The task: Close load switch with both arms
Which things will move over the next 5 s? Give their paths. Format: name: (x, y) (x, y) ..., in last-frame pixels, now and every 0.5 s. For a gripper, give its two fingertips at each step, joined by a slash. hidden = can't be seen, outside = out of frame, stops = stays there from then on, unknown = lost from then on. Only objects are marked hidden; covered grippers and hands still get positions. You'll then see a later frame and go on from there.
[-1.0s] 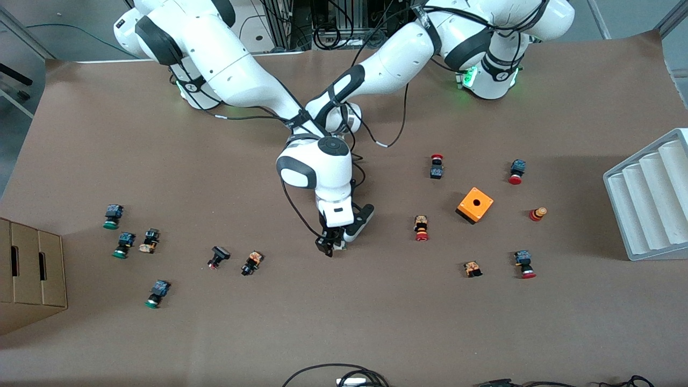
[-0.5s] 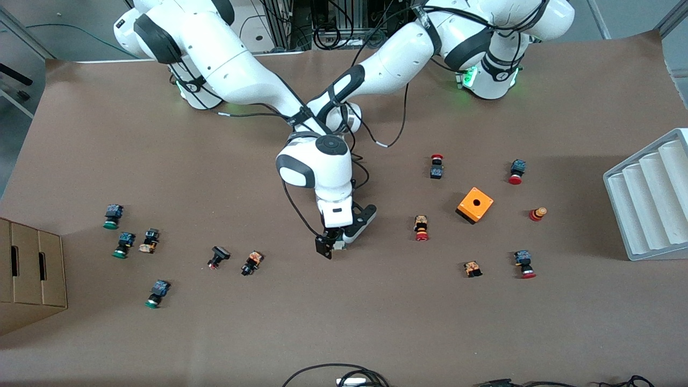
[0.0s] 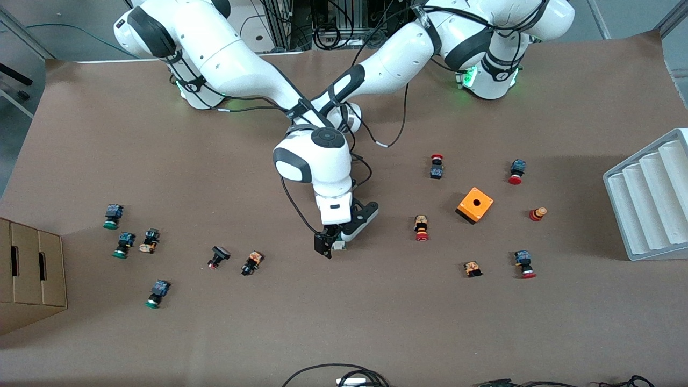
robot's left gripper: (331, 214)/(345, 213) (331, 214)/(345, 213) (331, 214)/(345, 213) (331, 214)/(345, 213) (328, 216)/(351, 214) (328, 216)/(351, 214) (326, 215)/(352, 213) (325, 214)/(351, 211) (325, 212)/(351, 207) (322, 203)/(349, 196) (325, 196)/(352, 191)
robot's right gripper: (329, 257)/(349, 237) (316, 263)/(340, 244) (307, 265)/(334, 245) (290, 267)/(322, 249) (277, 264)/(312, 248) (228, 266)/(267, 255) (172, 268)/(211, 263) (116, 249)/(155, 250) (68, 235)/(109, 235) (71, 220)/(111, 219) (70, 216)/(111, 214)

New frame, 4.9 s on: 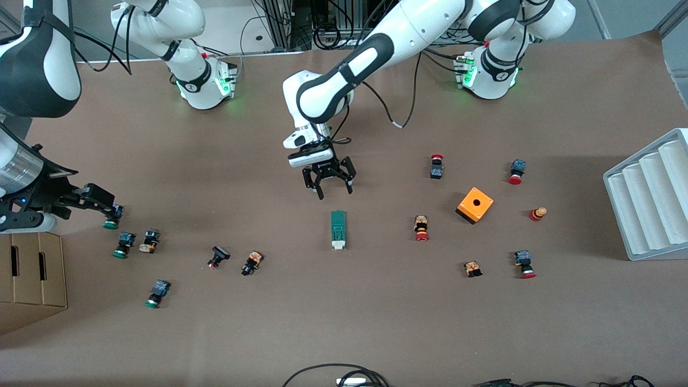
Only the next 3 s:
robot's left gripper: (324, 199)/(351, 193) (325, 187)/(352, 184) (338, 186)/(368, 186) (371, 188)/(407, 193) (417, 184)/(457, 187) (465, 187)/(508, 191) (533, 165)/(577, 170)

